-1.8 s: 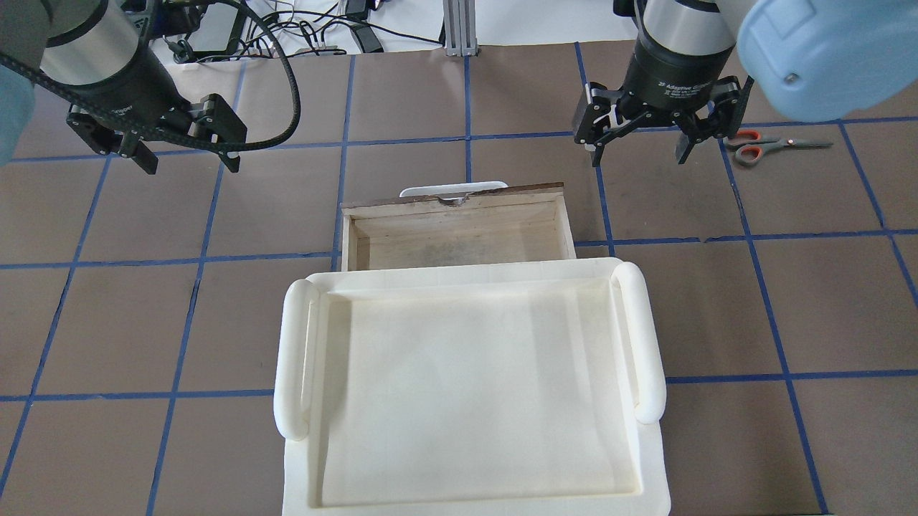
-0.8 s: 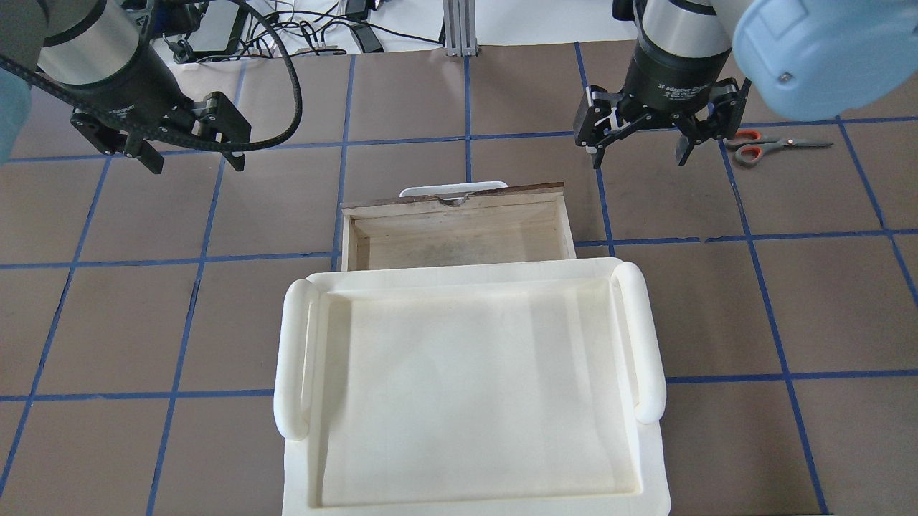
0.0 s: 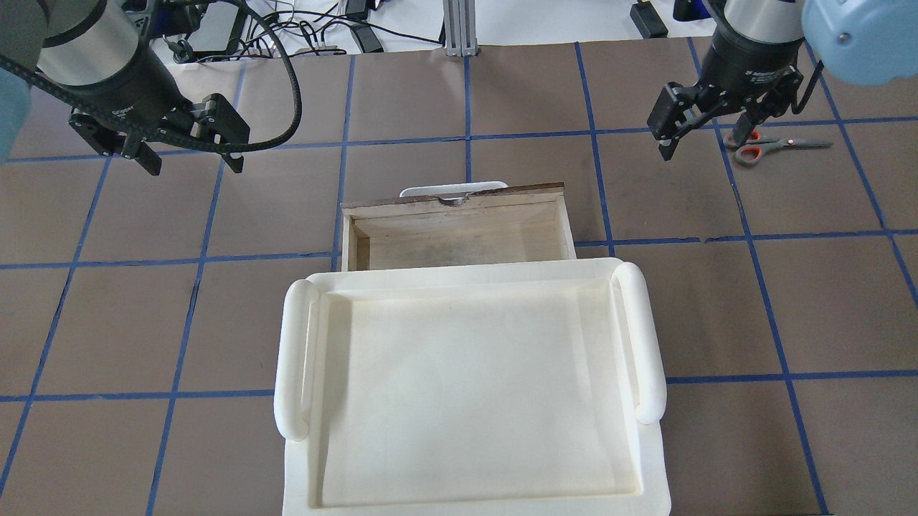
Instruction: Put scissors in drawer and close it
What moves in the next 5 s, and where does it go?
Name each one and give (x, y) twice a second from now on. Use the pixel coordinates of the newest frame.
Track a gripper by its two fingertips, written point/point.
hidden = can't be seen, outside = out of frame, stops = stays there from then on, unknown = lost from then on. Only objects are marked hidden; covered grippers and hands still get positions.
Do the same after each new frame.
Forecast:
orange and grey scissors: (772, 146) (772, 146) (772, 146) (772, 146) (772, 146) (772, 147) (774, 150) (776, 153) (784, 144) (794, 133) (813, 119)
robot's right gripper: (668, 153)/(735, 140) (718, 152)/(767, 128) (745, 149)/(775, 113) (763, 144)/(769, 101) (786, 141)/(783, 99) (782, 161)/(775, 122) (782, 166)/(774, 131) (782, 159)/(778, 140) (784, 153)/(781, 139) (801, 136)/(798, 121) (827, 122)/(820, 105)

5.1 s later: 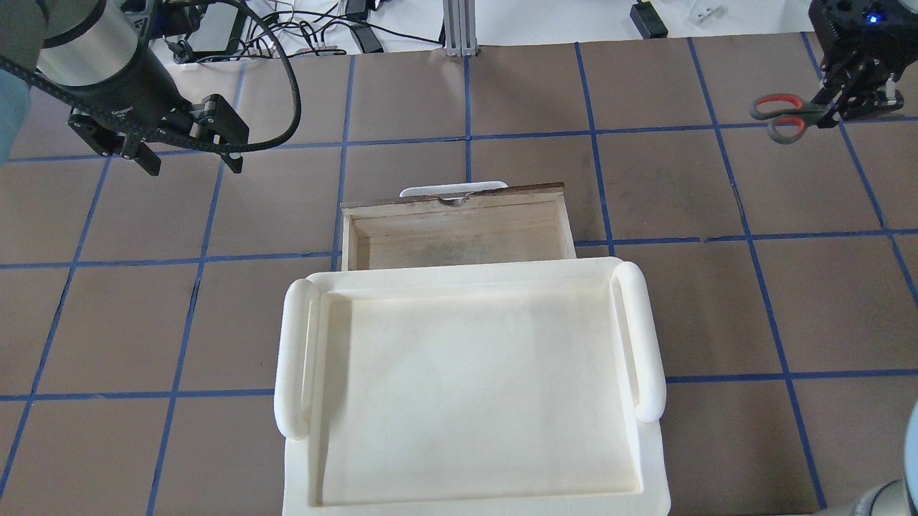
orange and grey scissors: (816, 116) (735, 124) (601, 158) (502, 196) (464, 224) (456, 234) (447, 245) (446, 254) stops
robot's left gripper: (161, 169)/(237, 167) (161, 168)/(237, 166) (161, 168)/(237, 165) (161, 168)/(237, 166) (161, 168)/(237, 165) (162, 168)/(237, 165) (162, 167)/(237, 165) (162, 167)/(237, 166) (156, 170)/(232, 167) (162, 160)/(236, 158) (196, 142)/(265, 138)
robot's right gripper: (826, 121)/(819, 103) (749, 128)/(741, 108) (603, 161)/(596, 141) (500, 202)/(495, 182) (472, 236)/(468, 218) (467, 244)/(463, 226) (454, 252)/(450, 234) (454, 263)/(448, 227) (472, 231)/(469, 173) (567, 154)/(587, 89) (643, 117)/(696, 63)

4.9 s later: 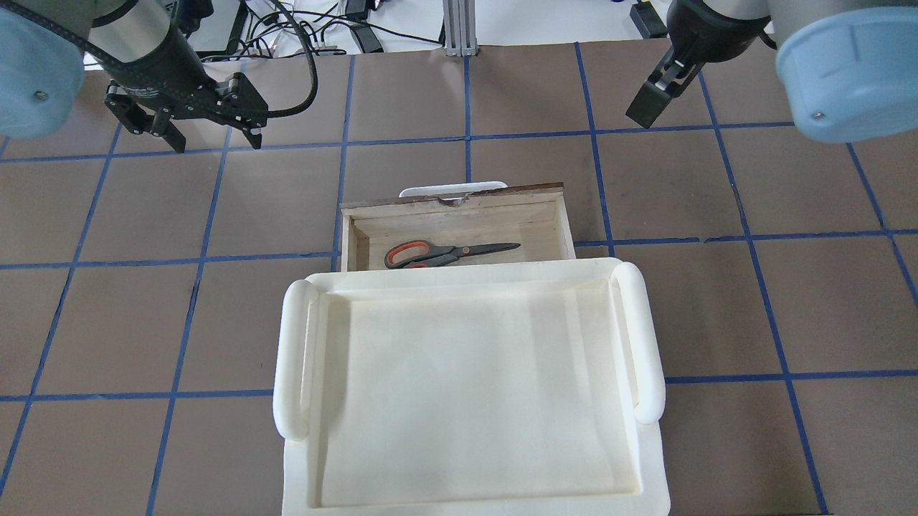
wooden drawer with white handle: (458, 239) (458, 239) (458, 239) (458, 239) (458, 239) (458, 240) (459, 246) (458, 258) (458, 271) (460, 290) (462, 302)
robot's left gripper: (189, 145)/(259, 142) (272, 130)/(335, 124) (332, 143)/(388, 136) (369, 169)/(422, 161) (387, 186)/(439, 177) (385, 200)/(437, 191) (384, 207)/(438, 198) (379, 220)/(434, 211) (373, 233)/(430, 225) (368, 246)/(426, 239) (370, 256)/(428, 251)
robot's right gripper: (642, 118)/(691, 61) (637, 132)/(711, 108) (623, 138)/(704, 136) (619, 138)/(702, 142) (642, 153)/(729, 150) (641, 160)/(727, 156) (657, 164)/(745, 156) (658, 167)/(746, 159) (657, 167)/(744, 160) (655, 167)/(742, 160) (632, 148)/(717, 151)

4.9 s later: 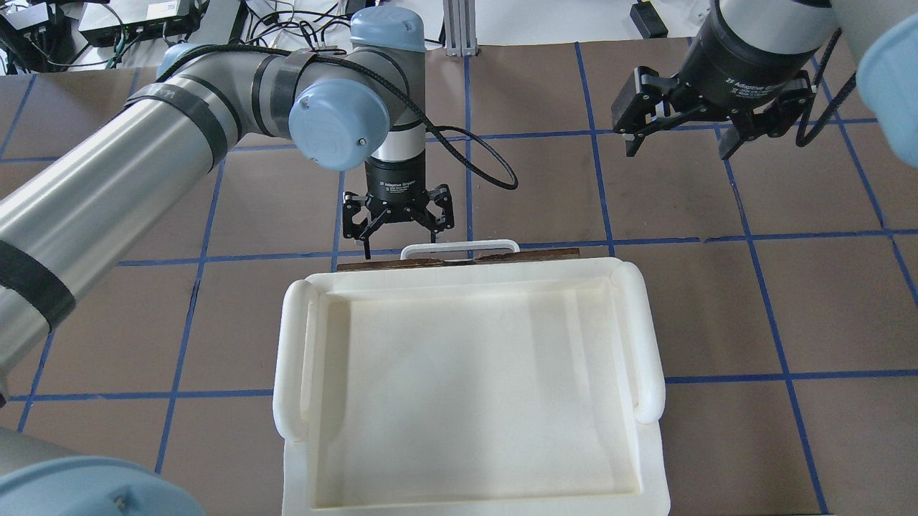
robot's left gripper: (370, 255)/(428, 249) (369, 267)/(429, 263) (370, 281)/(430, 276) (368, 288)/(428, 283) (368, 290)/(428, 286) (368, 290)/(428, 286) (362, 240)/(424, 232) (309, 153)/(372, 147) (208, 112)/(278, 109) (157, 108)/(228, 103) (147, 120)/(218, 116)
robot's right gripper: (634, 149)/(719, 152) (626, 143)/(711, 150) (636, 115)/(720, 117) (635, 99)/(718, 102) (624, 99)/(705, 105) (624, 105)/(706, 111) (624, 106)/(705, 112) (623, 105)/(705, 110) (624, 104)/(706, 109) (624, 109)/(706, 111) (624, 114)/(705, 112)

